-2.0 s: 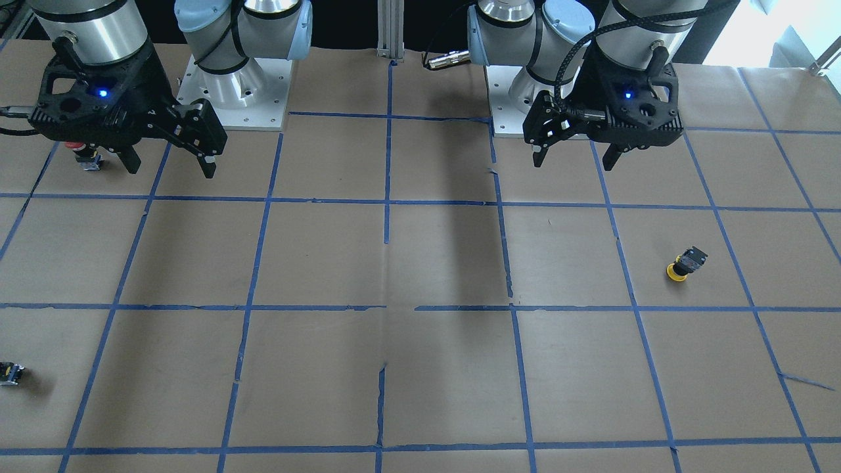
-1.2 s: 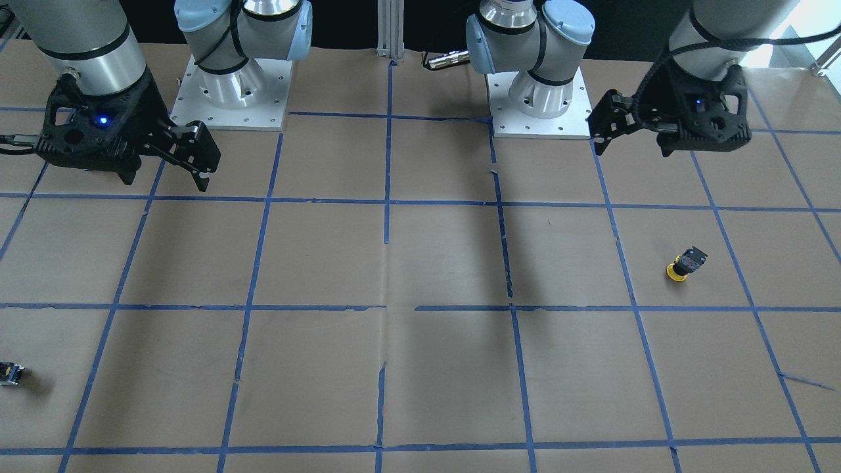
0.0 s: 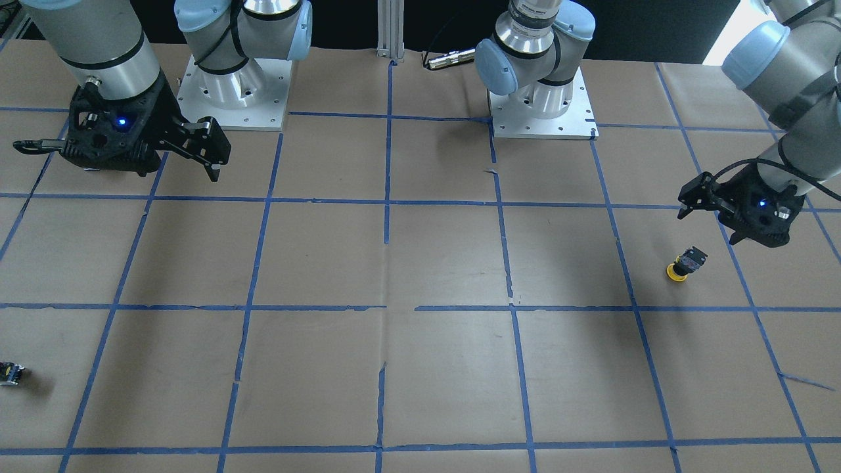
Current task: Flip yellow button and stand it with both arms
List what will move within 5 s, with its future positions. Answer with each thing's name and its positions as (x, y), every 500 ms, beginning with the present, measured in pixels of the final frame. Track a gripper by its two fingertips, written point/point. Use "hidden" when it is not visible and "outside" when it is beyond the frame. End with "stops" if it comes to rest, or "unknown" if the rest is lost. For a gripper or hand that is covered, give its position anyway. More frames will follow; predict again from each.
yellow push button: (686, 264) (686, 264) (686, 264) (686, 264) (684, 265) (681, 265) (666, 257) (578, 204) (491, 152) (446, 130) (414, 116)
robot's left gripper: (729, 240)/(682, 216) (724, 258)/(684, 230) (715, 264)/(675, 238) (706, 266)/(668, 240) (698, 264)/(673, 246) (700, 264)/(682, 252) (662, 252)/(646, 238) (575, 208)/(566, 190) (493, 155)/(493, 134) (436, 126)/(437, 104) (422, 121)/(425, 99)
robot's right gripper: (213, 175)/(149, 170) (222, 161)/(158, 158) (231, 139)/(168, 137) (232, 127)/(168, 125) (233, 124)/(170, 121) (233, 126)/(169, 124) (235, 124)/(172, 122) (278, 144)/(233, 138) (286, 141)/(265, 133) (313, 129)/(298, 122) (342, 131)/(328, 119)

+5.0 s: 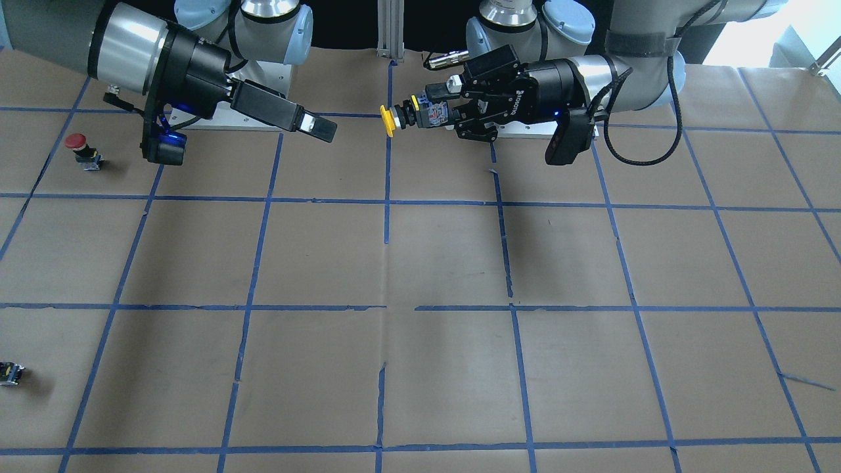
yellow push button: (414, 116) (413, 116) (413, 115) (413, 115) (413, 114) (413, 113) (412, 113) (411, 113) (409, 113) (406, 113) (375, 127)
robot's left gripper: (422, 121)/(425, 99) (421, 121)/(424, 98) (421, 121)/(424, 98) (421, 120)/(424, 96) (421, 119)/(424, 95) (421, 119)/(424, 96) (421, 119)/(423, 96) (420, 119)/(423, 96) (420, 118)/(422, 95) (426, 127)/(433, 79) (435, 125)/(439, 78)
robot's right gripper: (340, 131)/(326, 120) (369, 129)/(352, 116) (387, 152)/(369, 133) (390, 155)/(373, 133) (390, 149)/(376, 126) (397, 137)/(382, 113) (406, 134)/(390, 110) (406, 133)/(394, 114) (404, 131)/(397, 118) (402, 132)/(394, 119) (360, 151)/(355, 137)

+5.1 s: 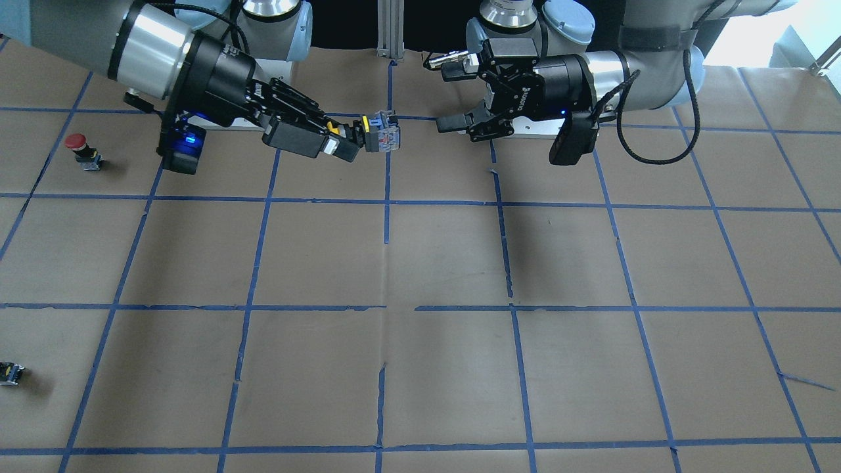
yellow push button: (364, 131) (279, 170) (195, 202) (119, 216) (78, 225) (46, 232) (34, 237) (46, 239) (57, 240) stops
robot's left gripper: (439, 128)/(442, 83) (472, 168)/(461, 136) (560, 207)/(520, 188) (685, 167)/(622, 161) (637, 142)/(570, 142) (635, 140)/(570, 138) (628, 138)/(565, 136) stops
robot's right gripper: (344, 157)/(340, 144) (285, 185)/(273, 180) (202, 208)/(179, 212) (121, 218)/(98, 231) (66, 219)/(44, 236) (42, 225)/(25, 243) (51, 234)/(38, 253) (59, 234)/(48, 253) (68, 226)/(53, 252) (56, 209)/(25, 251) (46, 190)/(1, 230)

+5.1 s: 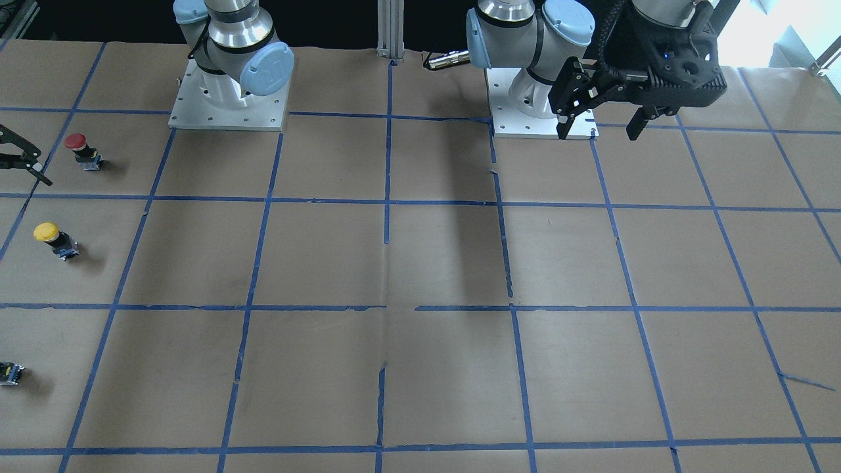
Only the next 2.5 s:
robot's right gripper: (49, 185)/outside (100, 164)/(39, 185) (186, 143)/(120, 143) (237, 113)/(175, 100) (237, 104)/(175, 90) (234, 102)/(173, 88)

